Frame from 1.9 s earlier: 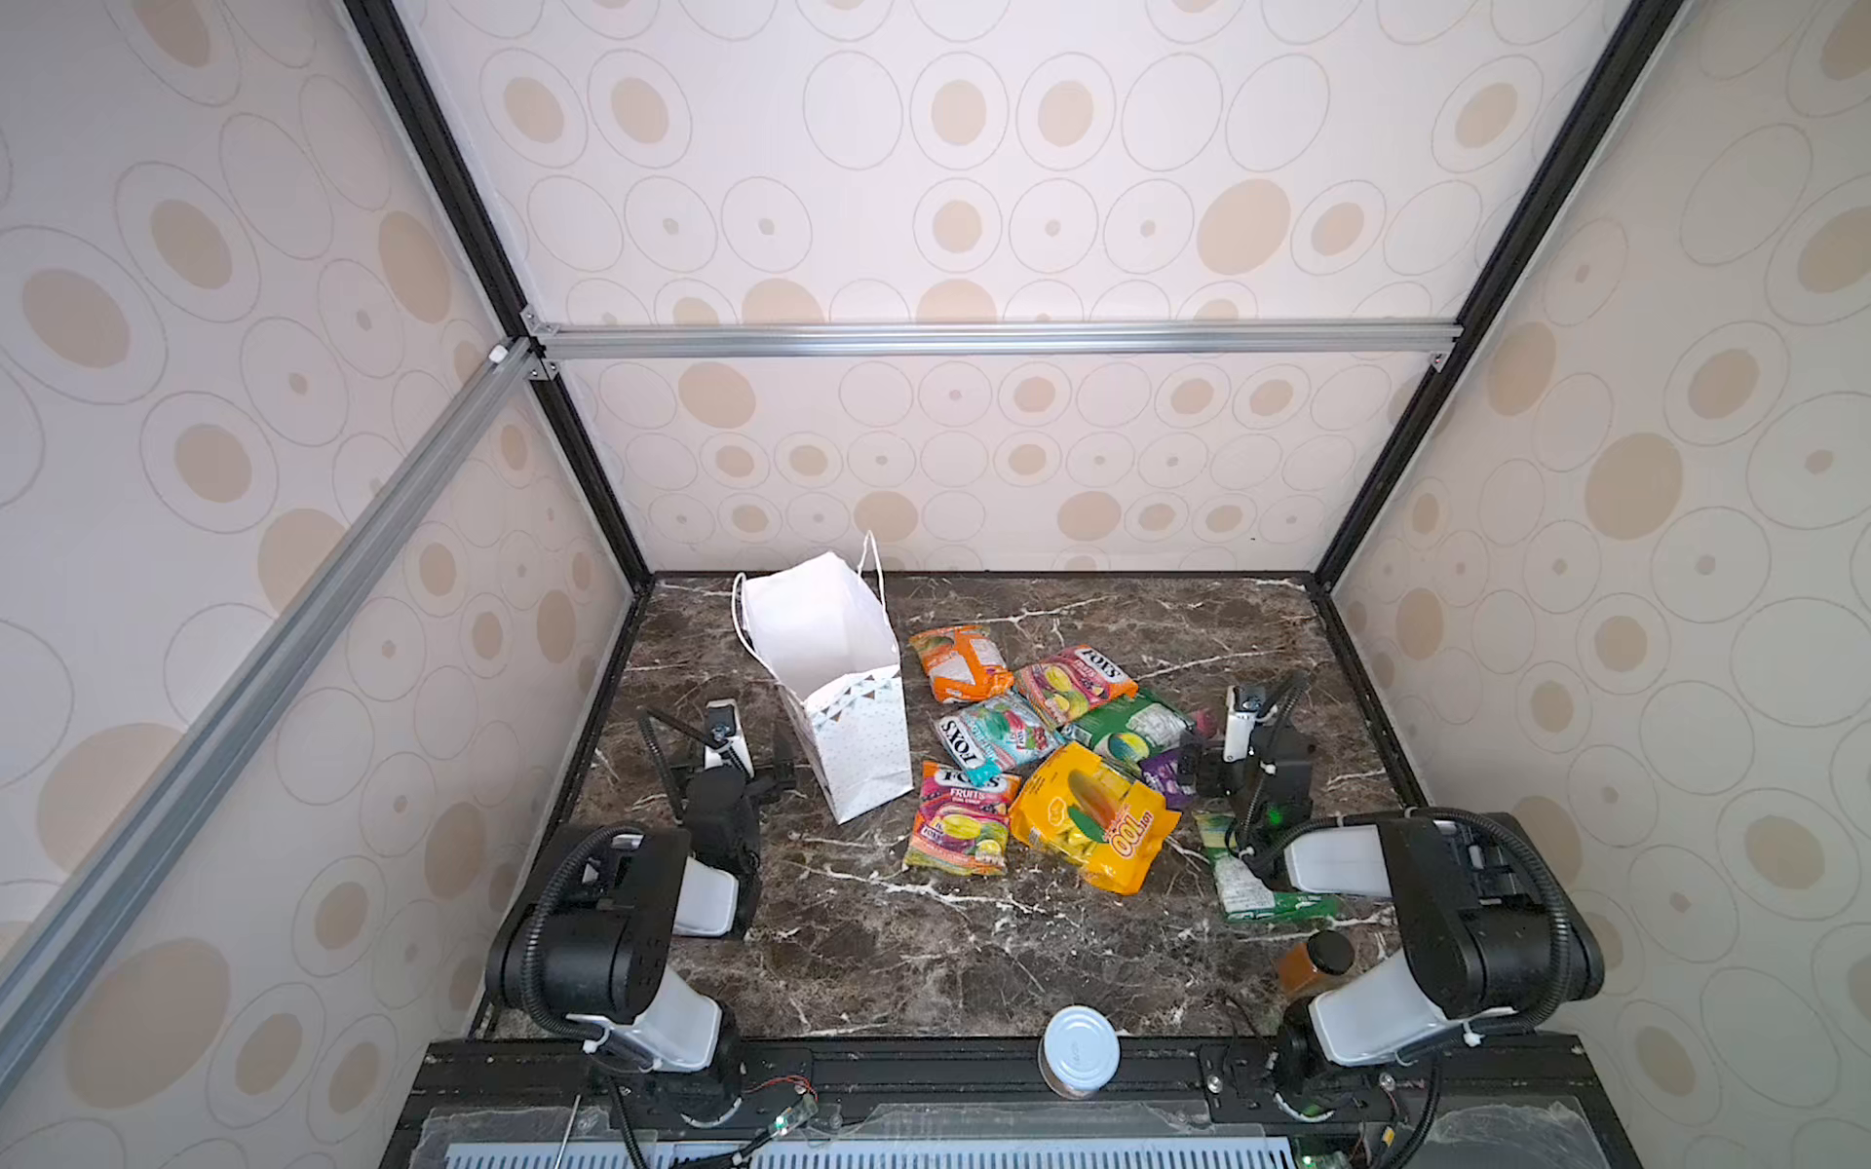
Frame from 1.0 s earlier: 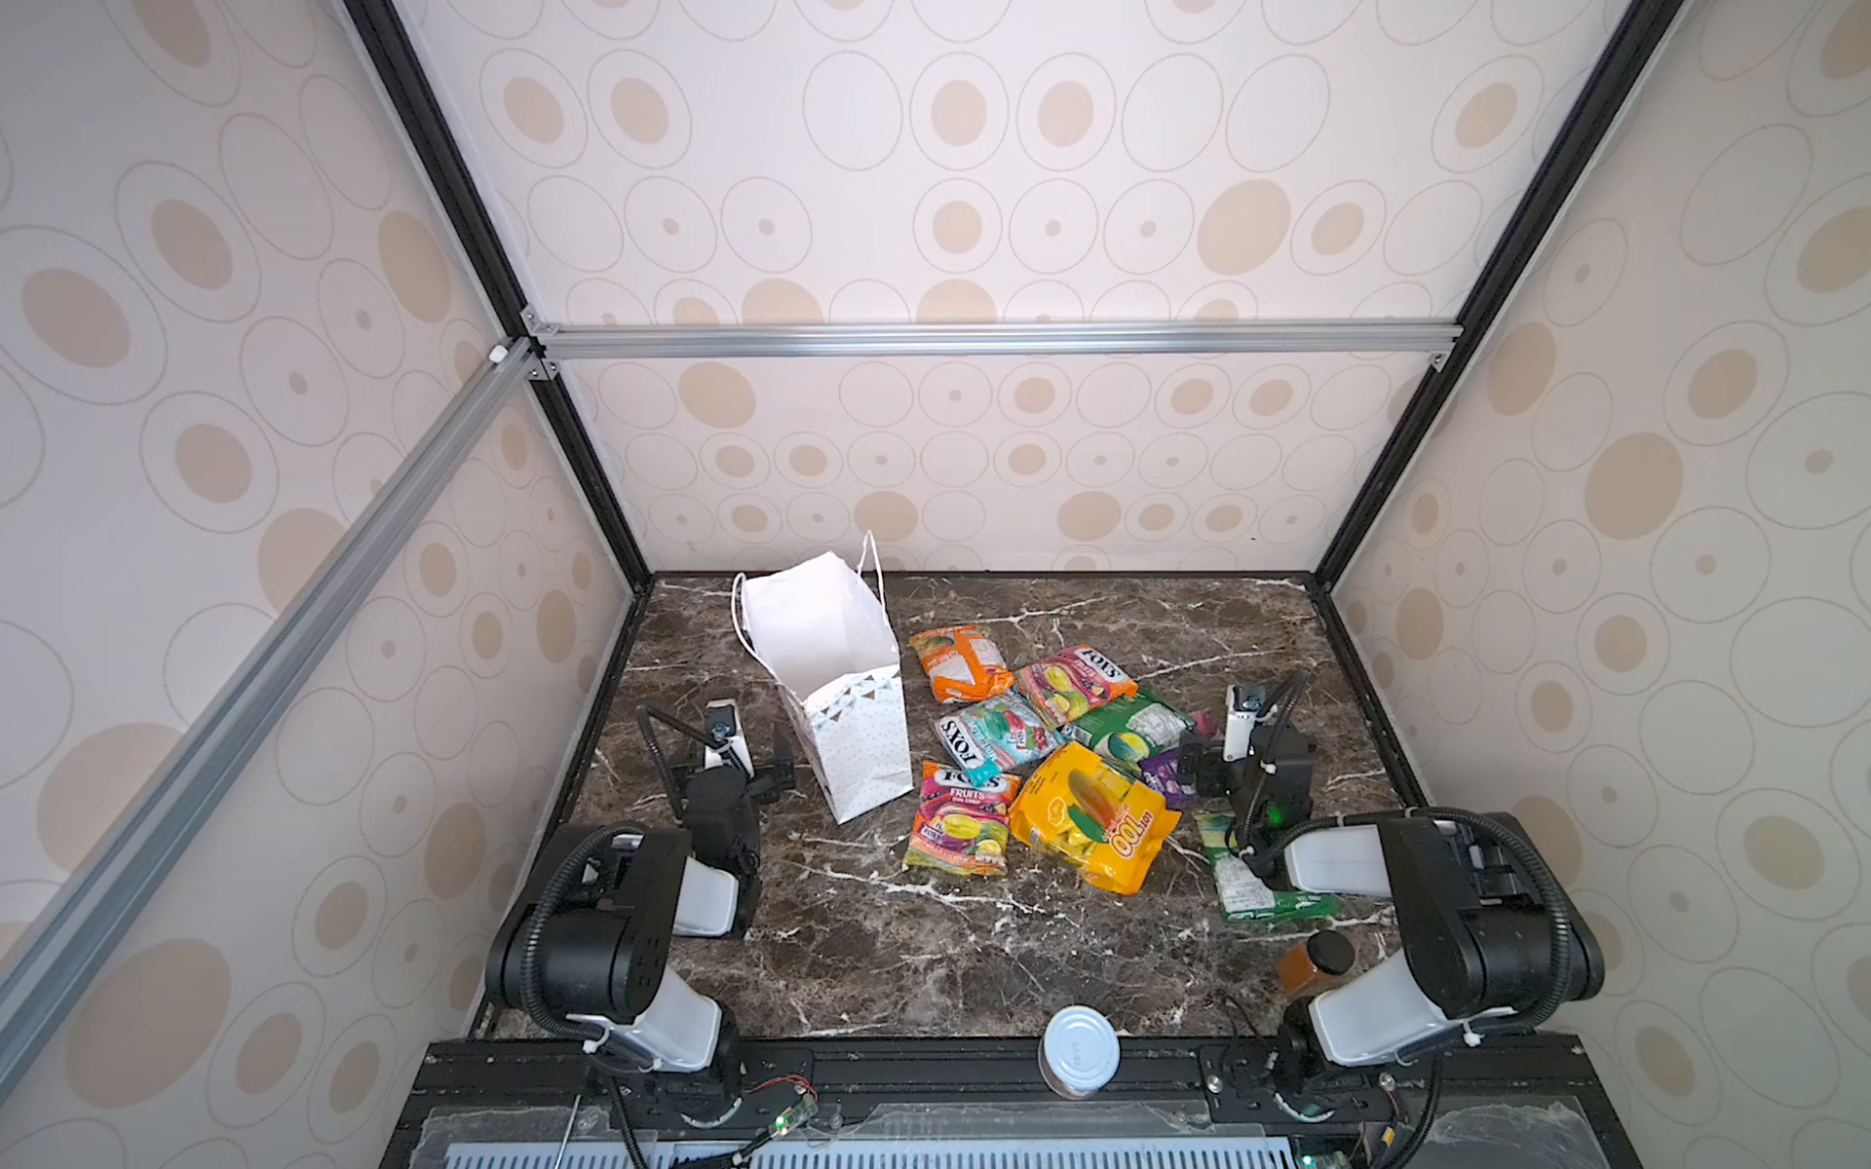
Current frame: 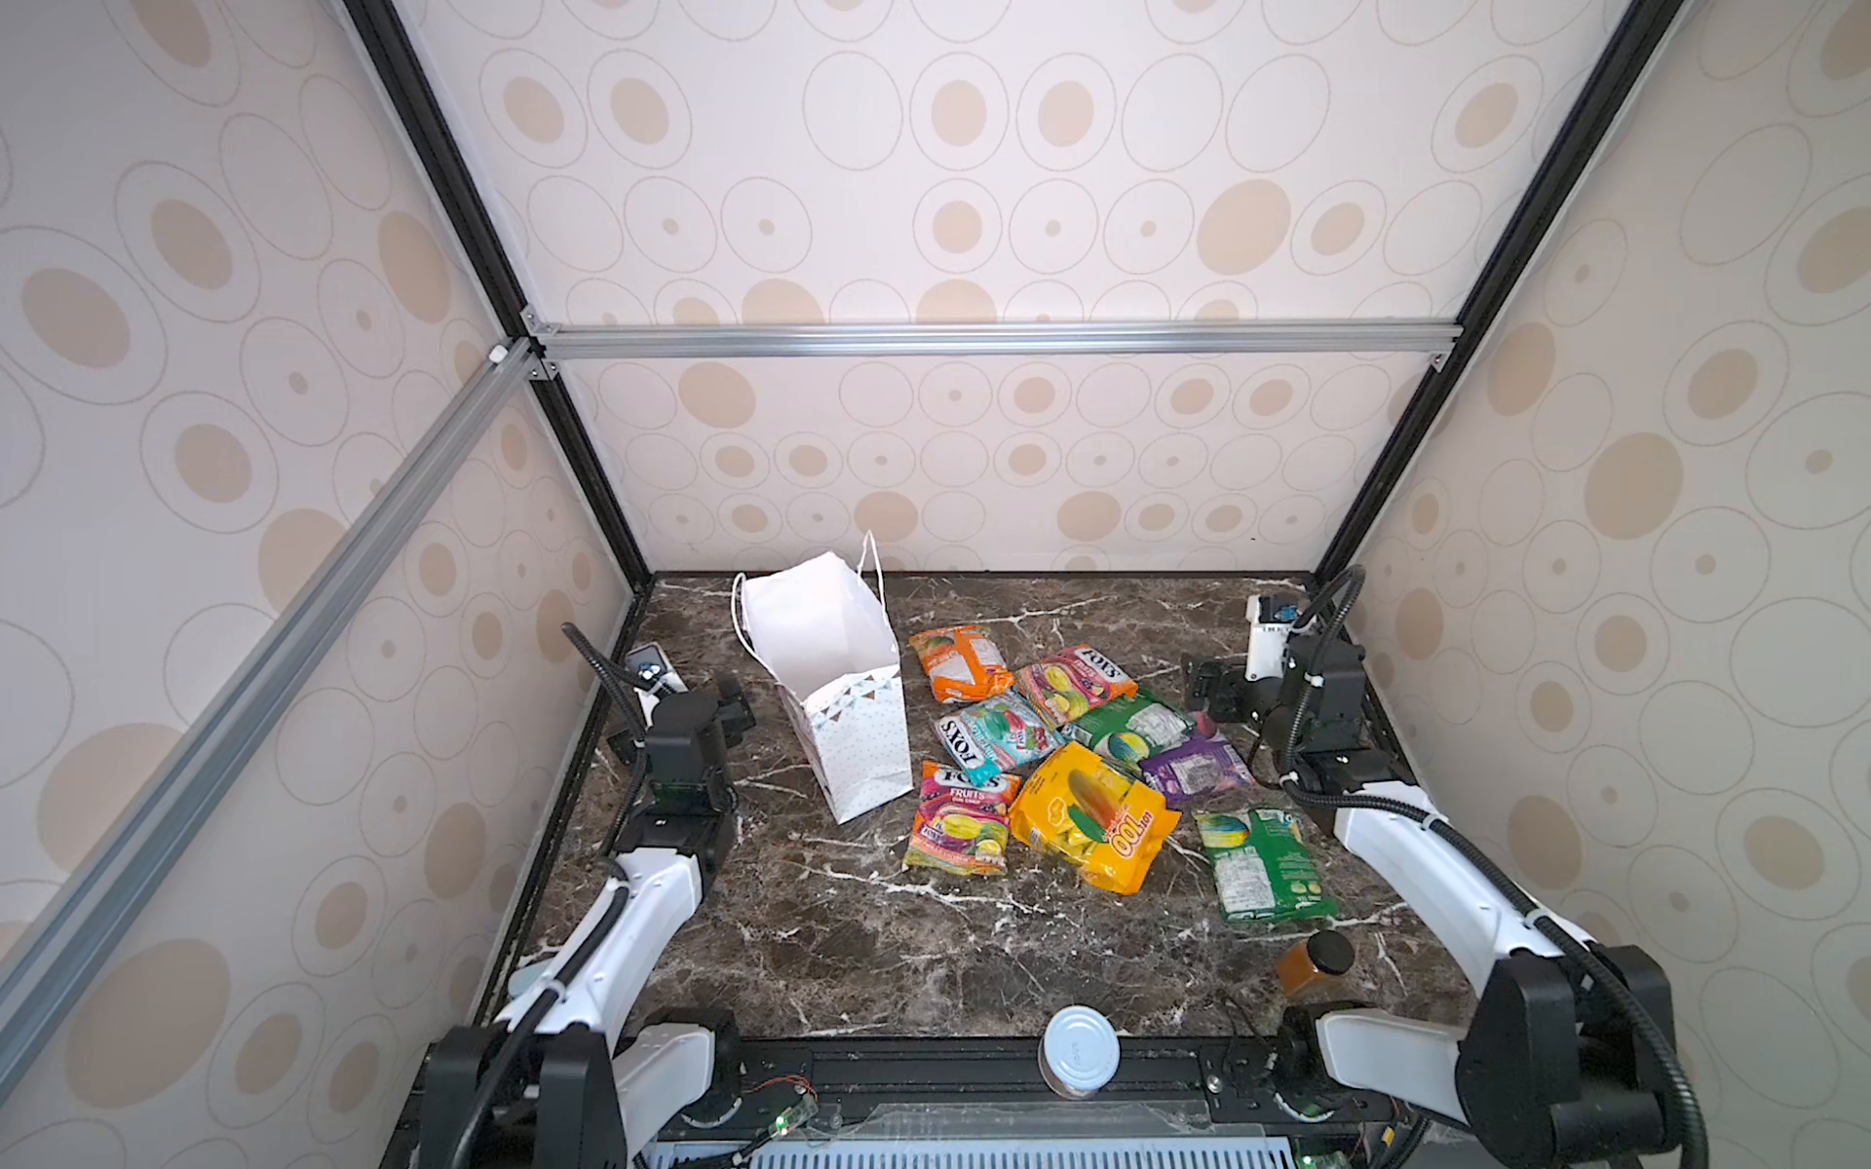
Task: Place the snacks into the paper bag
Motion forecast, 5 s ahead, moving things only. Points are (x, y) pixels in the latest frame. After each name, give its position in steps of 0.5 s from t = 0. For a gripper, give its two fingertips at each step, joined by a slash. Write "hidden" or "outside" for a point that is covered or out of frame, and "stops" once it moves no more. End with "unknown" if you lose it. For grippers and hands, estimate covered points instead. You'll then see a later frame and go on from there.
left gripper: (751, 725)/(737, 690) (719, 643)/(696, 582) (757, 652)/(743, 584) (763, 661)/(757, 594) (766, 666)/(761, 598) (769, 671)/(765, 603) (772, 675)/(769, 608) (763, 673)/(758, 619) (760, 664)/(756, 630) (758, 668)/(753, 636) (771, 674)/(767, 622)
right gripper: (1184, 696)/(1184, 660) (1076, 701)/(1076, 652) (962, 675)/(962, 625) (874, 634)/(862, 587) (873, 630)/(861, 582) (872, 626)/(860, 577) (871, 622)/(860, 573) (862, 627)/(851, 579) (867, 642)/(857, 595) (885, 672)/(870, 625) (1014, 750)/(997, 694)

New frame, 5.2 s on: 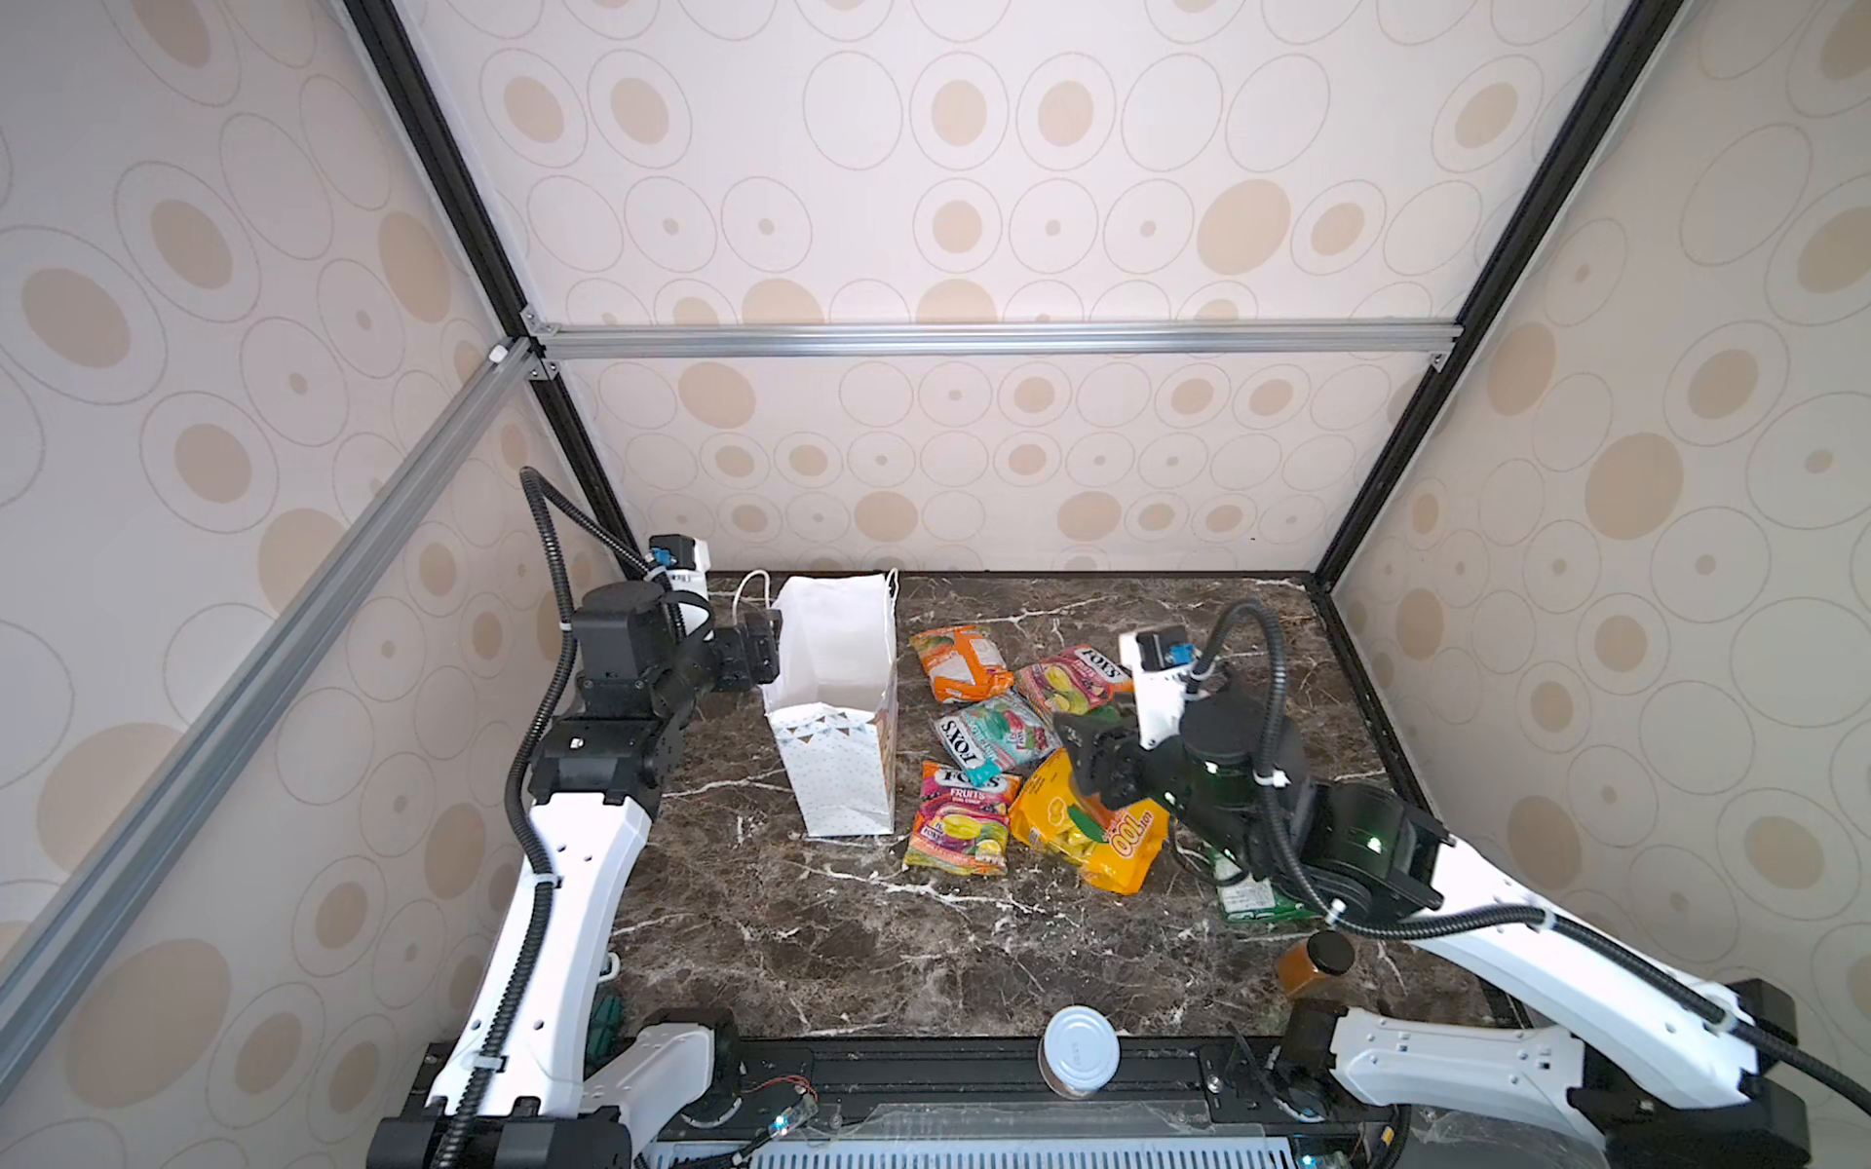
right gripper: (1076, 783)/(1058, 722) (1126, 801)/(1117, 746) (1168, 824)/(1166, 774) (1174, 868)/(1181, 813) (1156, 884)/(1175, 826) (1140, 883)/(1156, 832) (1131, 880)/(1143, 839) (1122, 870)/(1131, 844) stops

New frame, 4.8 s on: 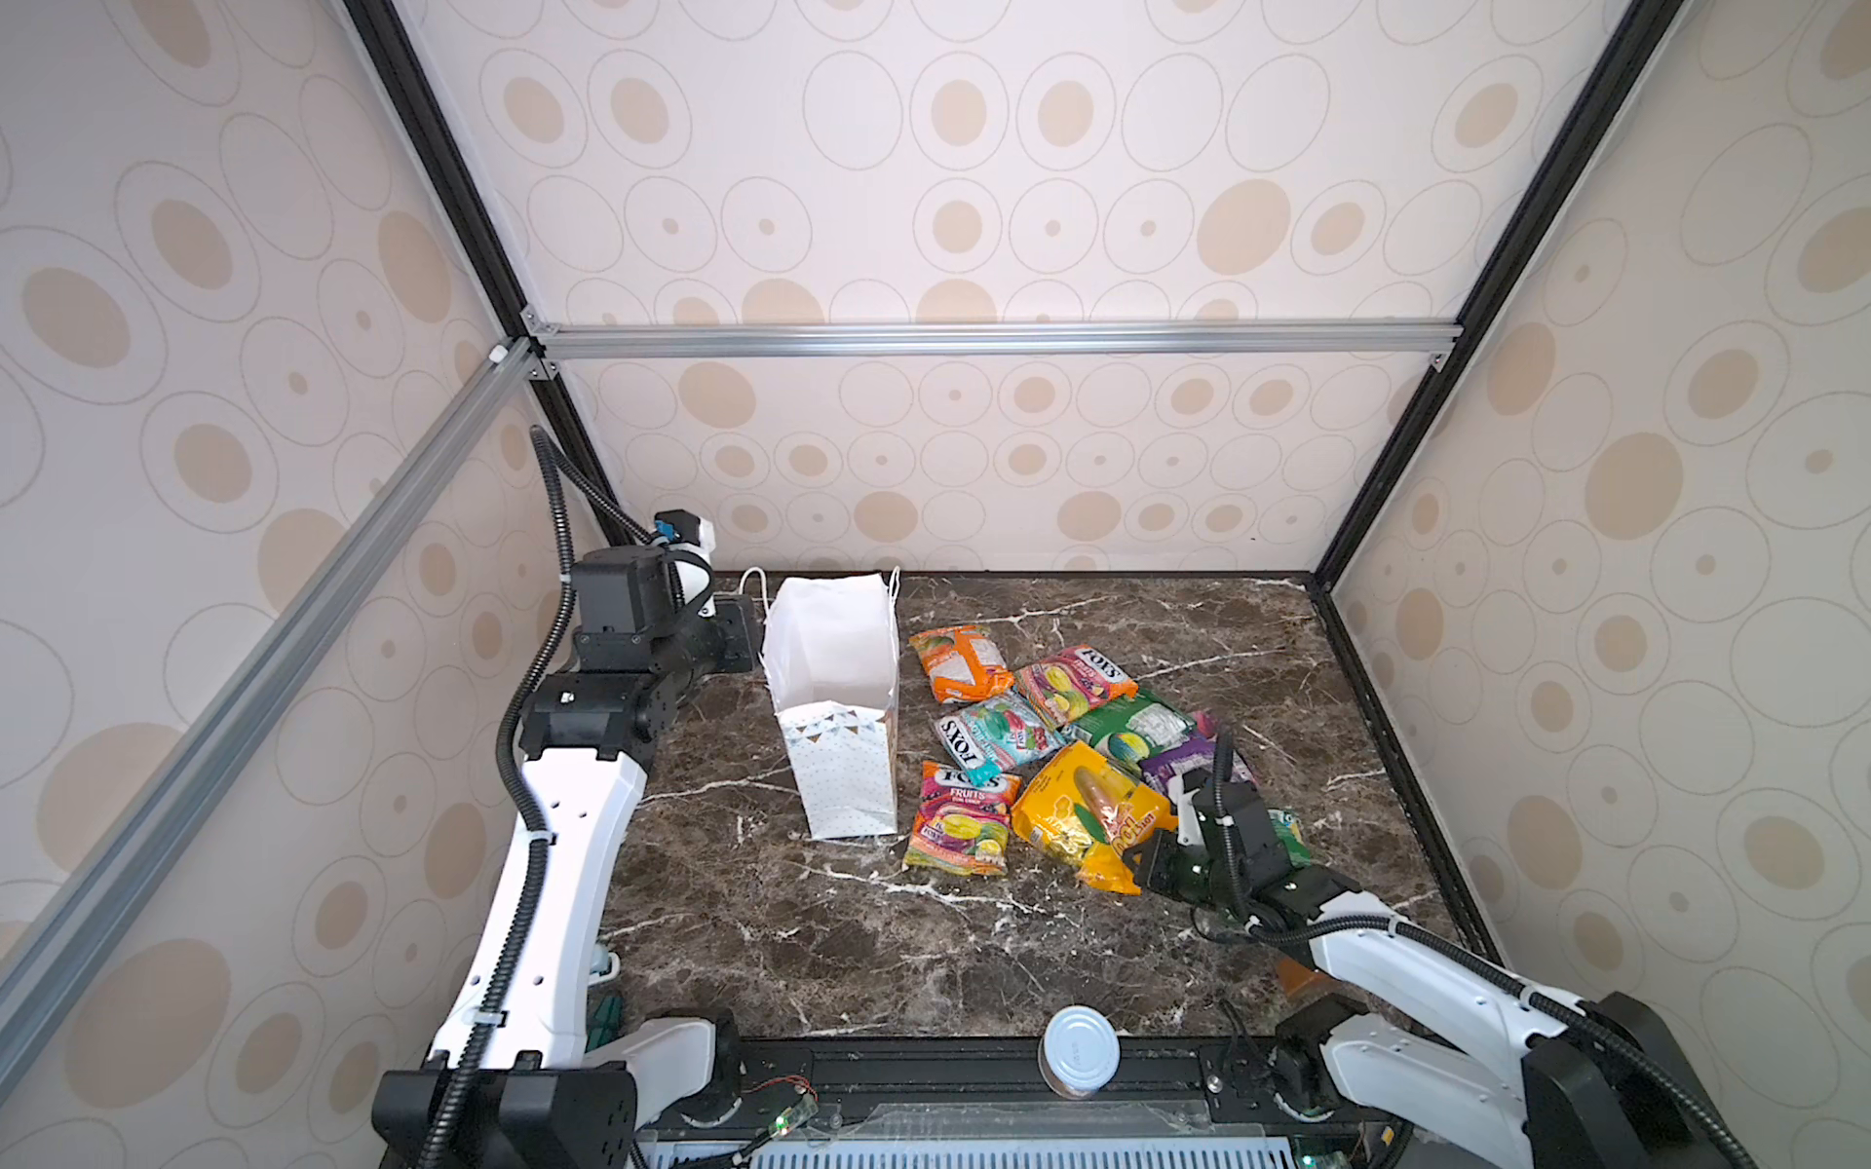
large yellow snack pouch: (1093, 815) (1103, 815) (1114, 813) (1124, 810) (1127, 804) (1117, 782) (1081, 739) (1053, 726) (1023, 698) (989, 677) (941, 655)
right gripper: (1123, 862)/(1128, 850) (1135, 860)/(1141, 848) (1144, 845)/(1150, 833) (1146, 828)/(1152, 816) (1144, 809)/(1150, 798) (1131, 780)/(1137, 768) (1098, 739)/(1104, 727) (1068, 718)/(1074, 707) (1037, 685)/(1043, 674) (1000, 658)/(1005, 647) (946, 635)/(952, 623)

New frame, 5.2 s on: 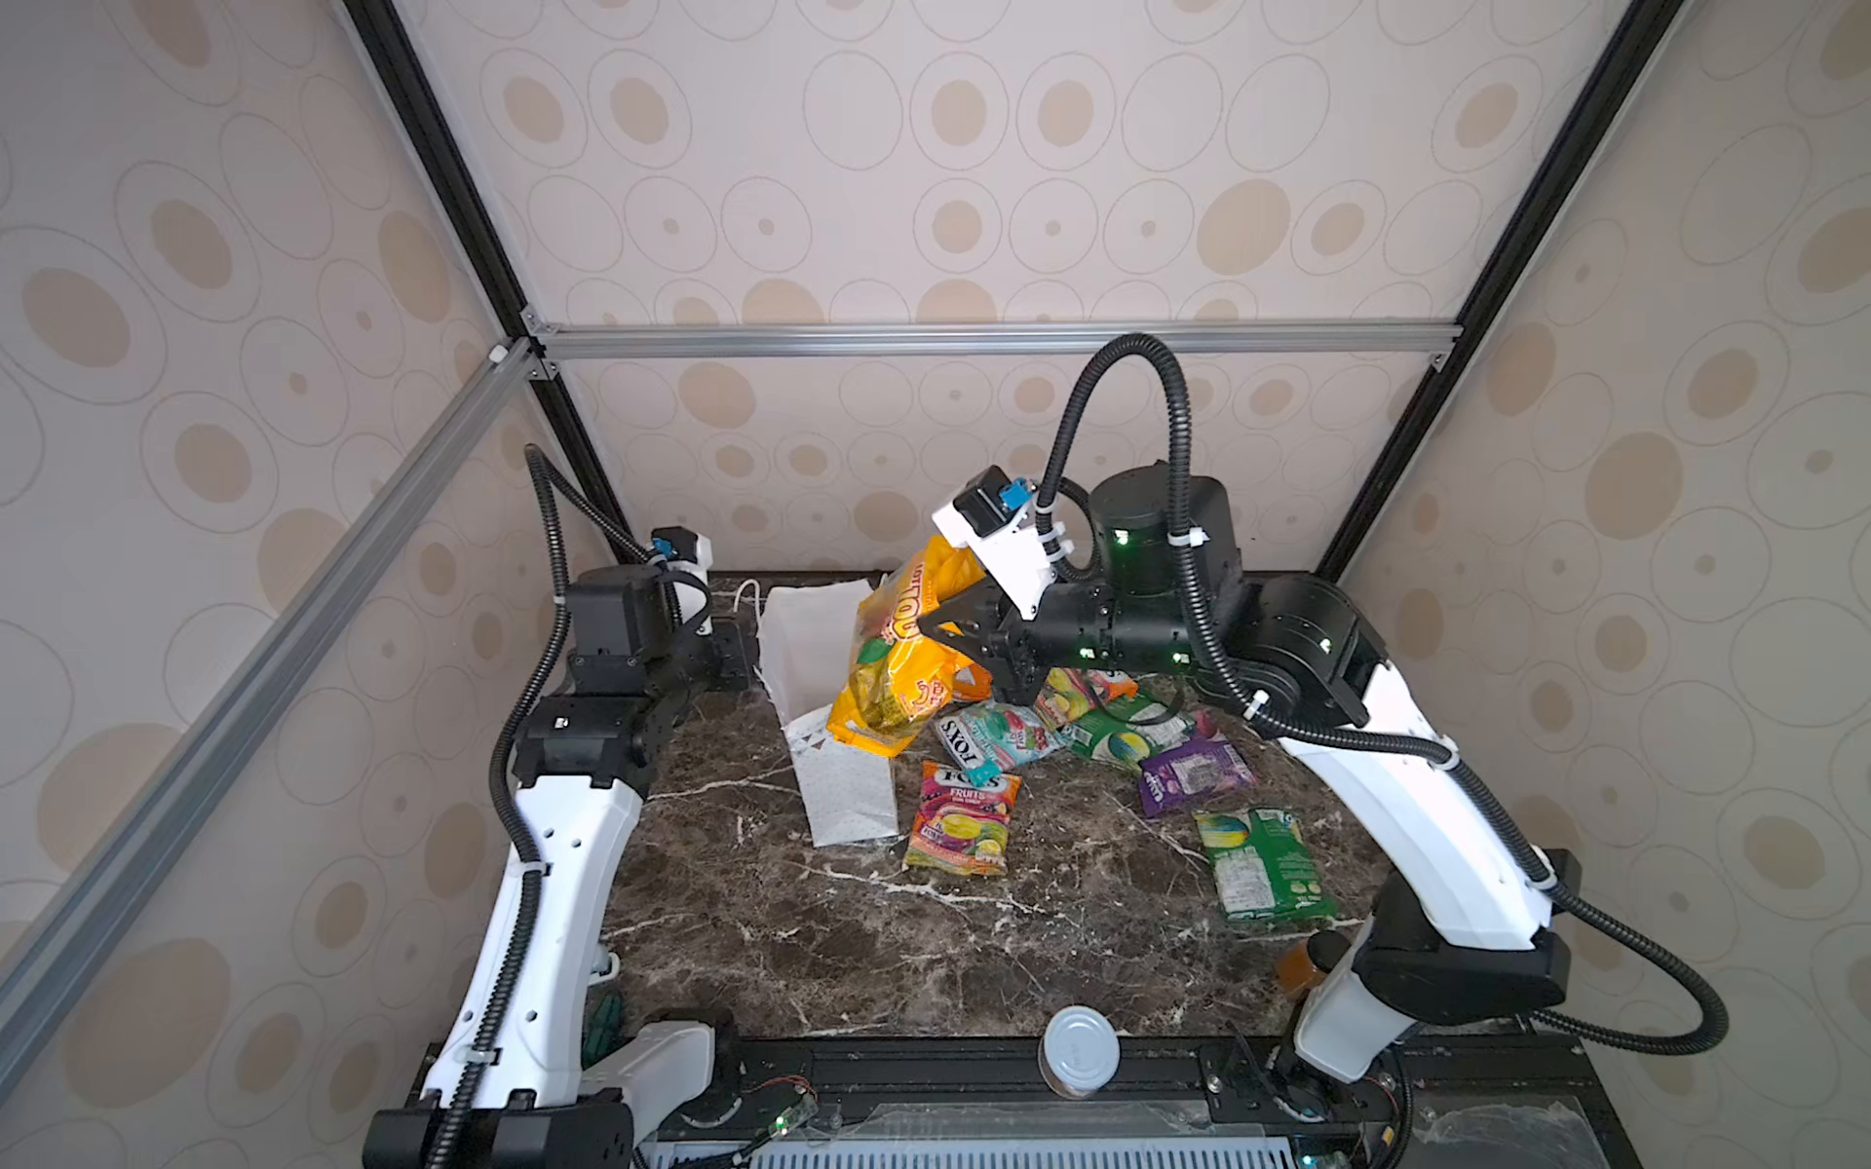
large yellow snack pouch: (912, 646) (854, 631) (833, 629) (829, 640) (832, 656) (835, 672) (837, 689) (839, 706) hidden hidden hidden
right gripper: (915, 625)/(921, 614) (857, 614)/(862, 602) (840, 605)/(846, 593) (835, 613)/(841, 601) (834, 627)/(840, 616) (833, 648)/(839, 636) (833, 674)/(839, 662) (831, 697)/(839, 683) (823, 700)/(839, 679) (815, 700)/(838, 673) (818, 695)/(843, 662)

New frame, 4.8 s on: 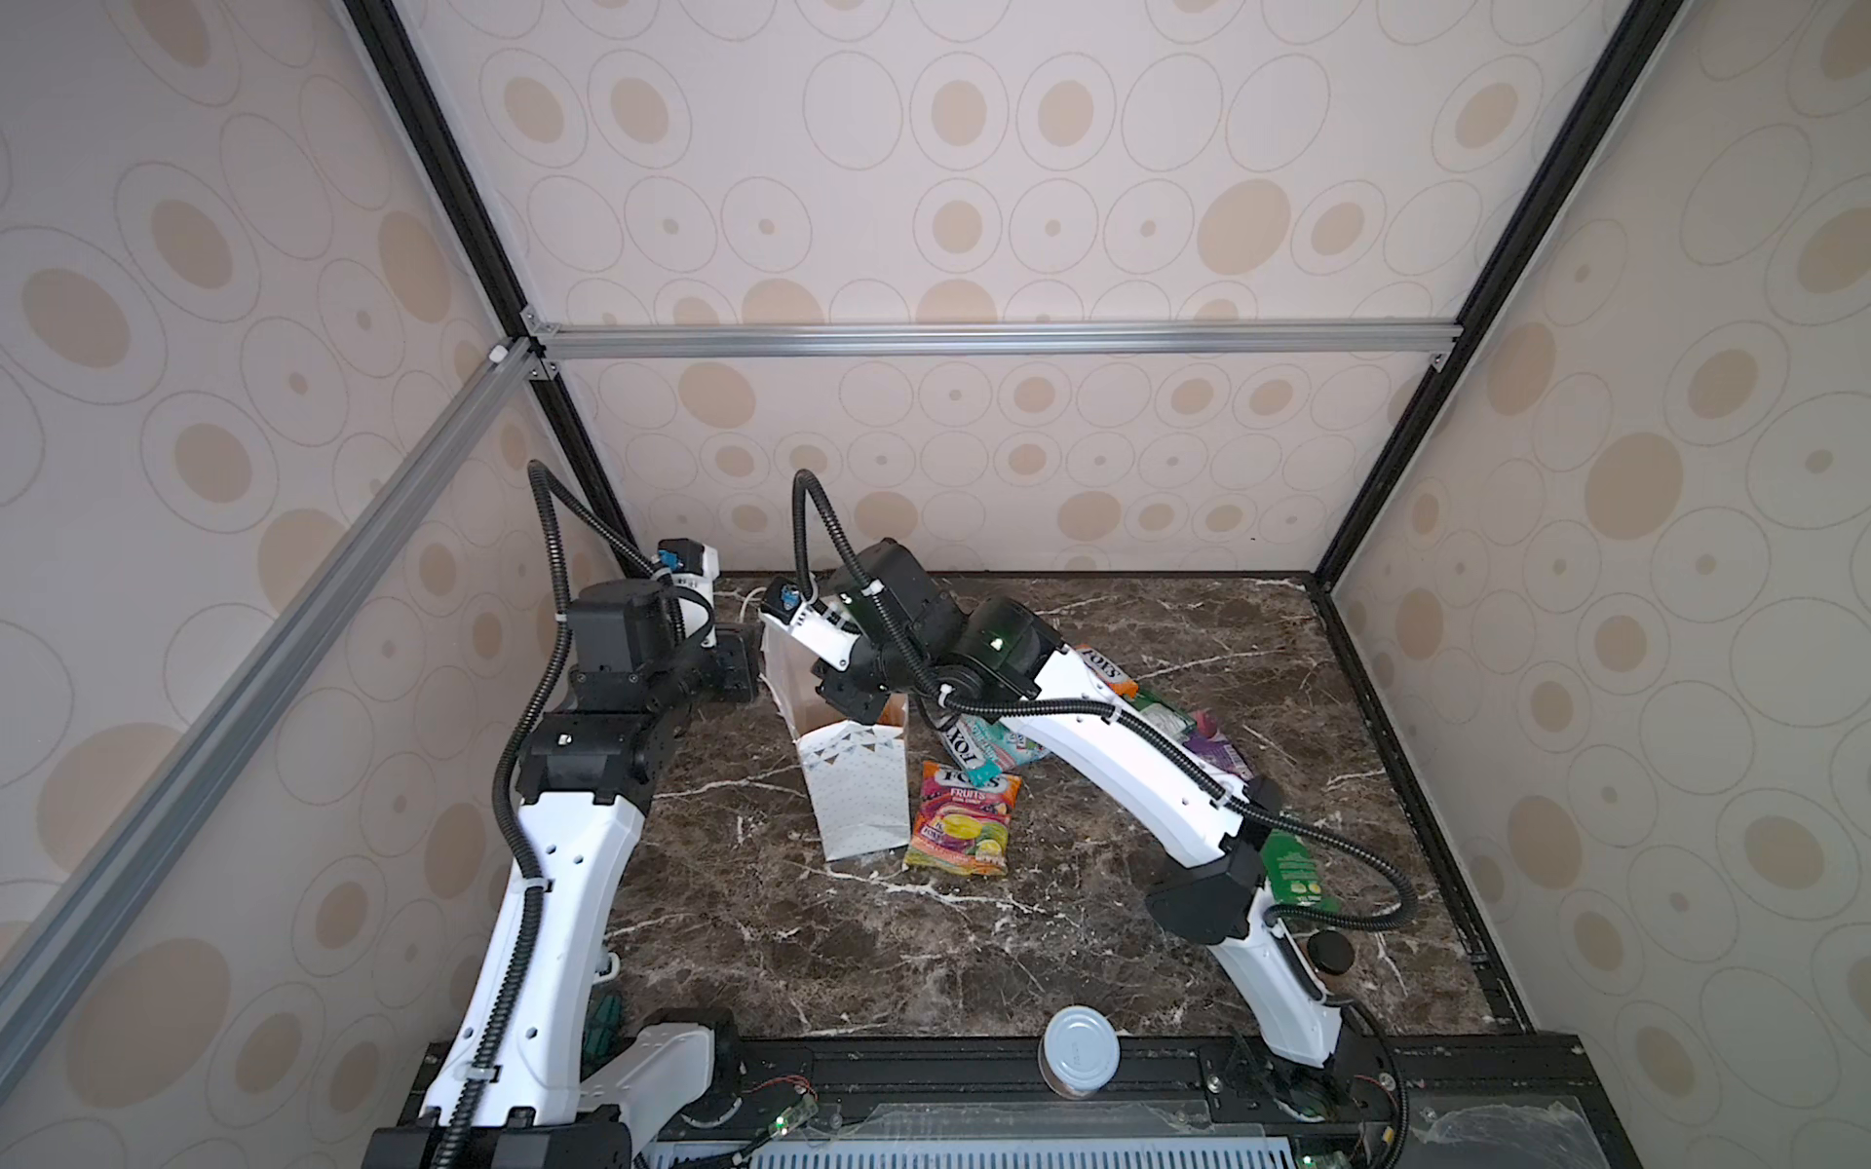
right gripper: (810, 696)/(833, 663) (835, 693)/(863, 658) (973, 791)/(998, 751) (1042, 848)/(1052, 802) (1041, 889)/(1049, 840) (1008, 899)/(1018, 851) (979, 894)/(991, 850) (976, 886)/(988, 845) (973, 883)/(985, 845) (969, 873)/(979, 842) (974, 866)/(979, 842)

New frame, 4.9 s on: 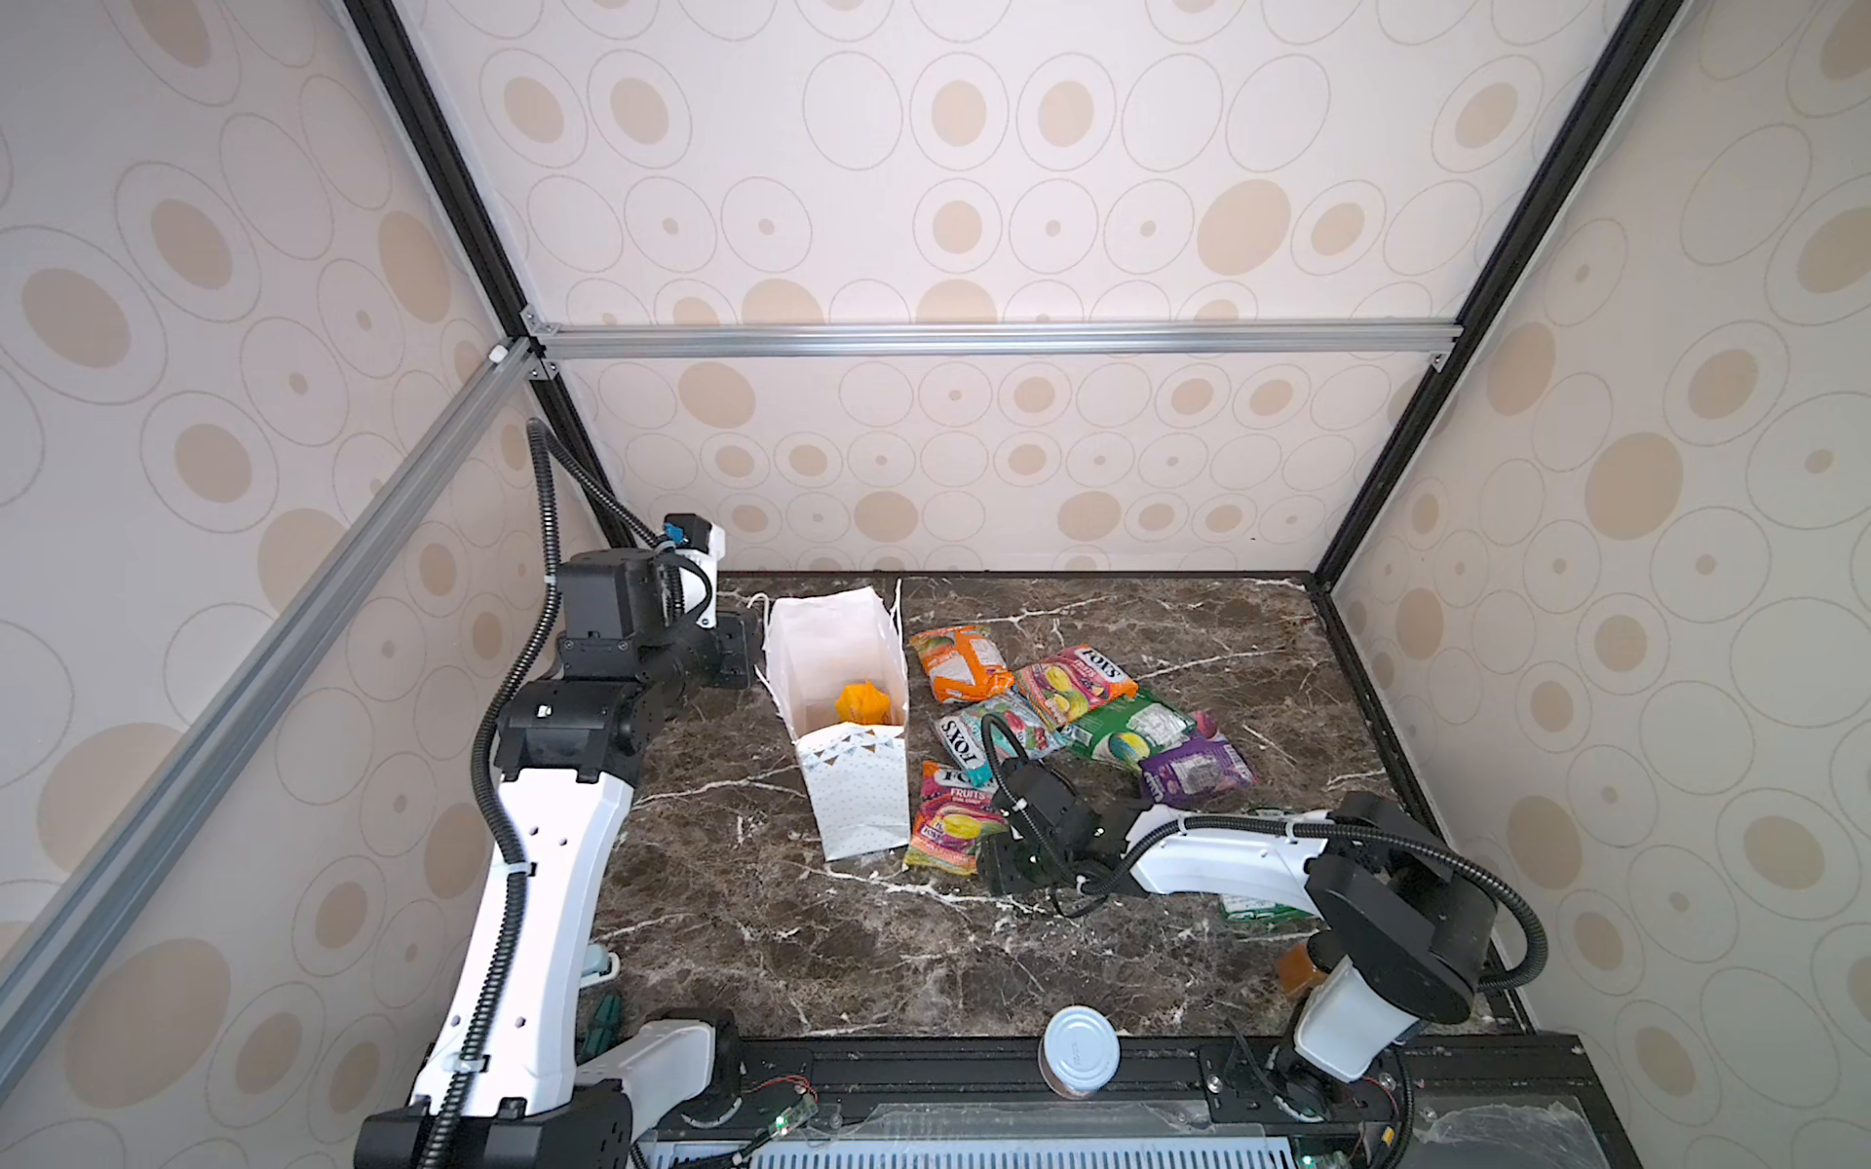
pink and yellow candy packet: (962, 818) (962, 818) (966, 823) (982, 824) (997, 815) (1006, 807) (1004, 796) (999, 776) (974, 760) (937, 750) (897, 741)
right gripper: (973, 868)/(979, 842) (976, 856)/(979, 842) (986, 852)/(989, 837) (997, 842)/(1000, 830) (1011, 824)/(1014, 812) (1017, 810)/(1020, 798) (1022, 799)/(1024, 787) (1025, 779)/(1028, 767) (1007, 761)/(1011, 749) (974, 748)/(980, 736) (937, 738)/(943, 726)

